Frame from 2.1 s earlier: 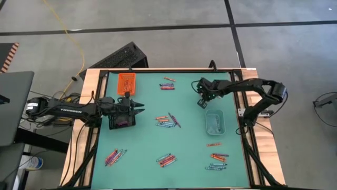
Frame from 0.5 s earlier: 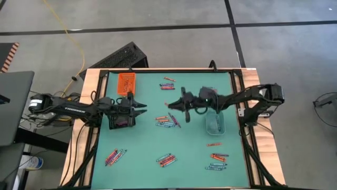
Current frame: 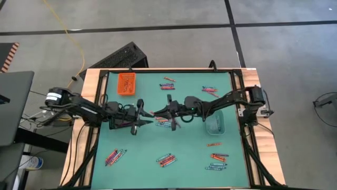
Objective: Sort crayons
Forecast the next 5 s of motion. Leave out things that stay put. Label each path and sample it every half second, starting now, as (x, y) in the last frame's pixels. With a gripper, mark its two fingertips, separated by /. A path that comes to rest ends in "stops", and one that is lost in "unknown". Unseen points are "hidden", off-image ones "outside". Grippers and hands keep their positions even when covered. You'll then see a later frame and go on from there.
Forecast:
orange crayon: (156, 115) (154, 116) (154, 115) (153, 114) (152, 112) (152, 112) (150, 109) (145, 104) (137, 95) (129, 86) (126, 84)
robot's left gripper: (154, 118)/(153, 121) (156, 120)/(156, 123) (151, 116)/(150, 120) (148, 111)/(148, 115) (148, 109)/(148, 113) (151, 110)/(150, 114) (151, 113)/(151, 113) (141, 89)/(141, 90) (128, 78)/(129, 78) (126, 80)/(126, 80) (121, 76)/(124, 77)
robot's right gripper: (154, 115)/(154, 115) (153, 115)/(153, 115) (153, 116)/(153, 116) (152, 115)/(152, 115) (152, 113)/(152, 113) (152, 113)/(152, 113) (152, 114)/(152, 113) (165, 118)/(165, 112) (165, 124)/(164, 119) stops

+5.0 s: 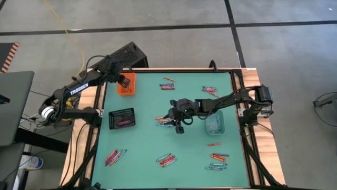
teal crayon: (163, 126) (163, 126) (163, 126) (163, 126) hidden hidden (164, 130) (199, 120) hidden hidden hidden
robot's left gripper: (121, 76)/(124, 77) (142, 91)/(143, 94) (150, 123)/(149, 127) stops
robot's right gripper: (164, 124)/(164, 119) (166, 122)/(165, 117) (168, 126)/(168, 121) (159, 129)/(159, 124) (156, 129)/(156, 124) (159, 128)/(159, 127) (160, 135)/(160, 135) (194, 119)/(194, 119) (212, 111)/(213, 111) stops

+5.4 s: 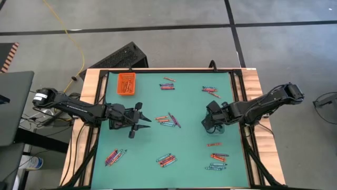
orange crayon: (214, 144) (214, 144) (214, 144) hidden hidden hidden (179, 137) (167, 132) (162, 128) (161, 124) (160, 119)
robot's left gripper: (152, 122)/(151, 126) (157, 125)/(156, 129) (158, 125)/(157, 129) (159, 122)/(158, 127) (159, 122)/(157, 127) (158, 124)/(157, 129) (156, 132)/(153, 136) (157, 130)/(155, 134) (157, 129)/(155, 133) (158, 126)/(158, 128) (159, 119)/(159, 119)
robot's right gripper: (208, 115)/(209, 114) (207, 136)/(207, 133) (210, 148)/(210, 145) (211, 151)/(211, 145) (212, 148)/(211, 144) (201, 142)/(201, 142) (174, 137)/(174, 137) (158, 134)/(158, 133) (156, 127)/(156, 127) (155, 124)/(155, 124) (159, 121)/(159, 115)

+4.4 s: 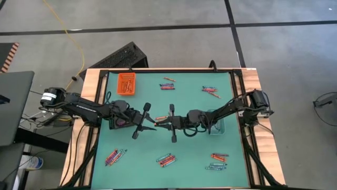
orange crayon: (161, 124) (160, 120) (136, 90) (127, 83) (126, 84) (126, 85) hidden (125, 85) stops
purple crayon: hidden hidden hidden hidden hidden hidden (176, 121) (176, 121) (175, 122) (174, 118) (166, 119)
orange crayon: (163, 120) (163, 120) (163, 120) (163, 120) (163, 120) (163, 120) (163, 120) (163, 120) (163, 121) (162, 125) (162, 128)
teal crayon: hidden (168, 123) (168, 123) (168, 123) (168, 123) (168, 123) (168, 123) (168, 123) (168, 123) (168, 128) (167, 132)
teal crayon: hidden (167, 125) (167, 125) (167, 125) (167, 125) (167, 125) (167, 125) (167, 125) (167, 125) (166, 129) (166, 135)
robot's left gripper: (158, 125)/(157, 129) (159, 123)/(159, 123) (141, 79)/(141, 79) (129, 79)/(129, 79) (126, 80)/(128, 81) (130, 82)/(132, 83) (142, 93)/(143, 96) (155, 118)/(154, 122) (154, 119)/(154, 123) (152, 115)/(151, 119) (144, 121)/(143, 125)
robot's right gripper: (155, 124)/(155, 124) (156, 123)/(157, 119) (167, 123)/(168, 116) (165, 123)/(166, 116) (166, 124)/(166, 117) (167, 123)/(168, 116) (171, 123)/(172, 116) (179, 126)/(181, 120) (180, 125)/(182, 121) (182, 122)/(182, 122) (169, 120)/(169, 120)

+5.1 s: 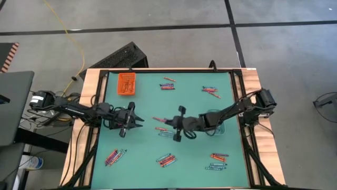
purple crayon: (163, 121) (154, 130) (155, 134) (155, 132) (156, 130) (156, 127) (155, 125) (145, 114) hidden hidden hidden
robot's left gripper: (144, 122)/(143, 126) (144, 125)/(143, 129) (152, 127)/(151, 131) (156, 128)/(154, 132) (154, 127)/(153, 132) (154, 124)/(153, 128) (153, 125)/(153, 125) (147, 115)/(147, 115) (130, 108)/(131, 108) (125, 119)/(126, 119) (121, 117)/(122, 120)
robot's right gripper: (166, 122)/(166, 122) (159, 131)/(159, 131) (159, 133)/(159, 133) (159, 132)/(159, 132) (158, 128)/(158, 128) (157, 126)/(157, 126) (157, 125)/(157, 122) (163, 124)/(162, 116) (166, 126)/(165, 119) (165, 127)/(165, 120) (167, 129)/(167, 122)

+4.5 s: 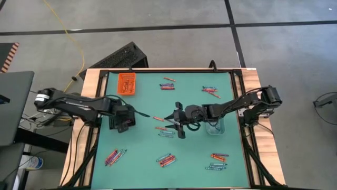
robot's left gripper: (125, 119)/(126, 119) (121, 117)/(122, 120) (124, 128)/(124, 131) (142, 151)/(141, 155) (155, 167)/(155, 171) (129, 155)/(130, 159) (123, 149)/(125, 152) (126, 148)/(128, 151) (125, 149)/(127, 152) (124, 152)/(126, 155) (120, 160)/(123, 163)
robot's right gripper: (165, 127)/(165, 120) (167, 129)/(167, 122) (168, 132)/(167, 125) (168, 141)/(168, 134) (173, 162)/(172, 154) (181, 172)/(180, 164) (184, 176)/(183, 167) stops

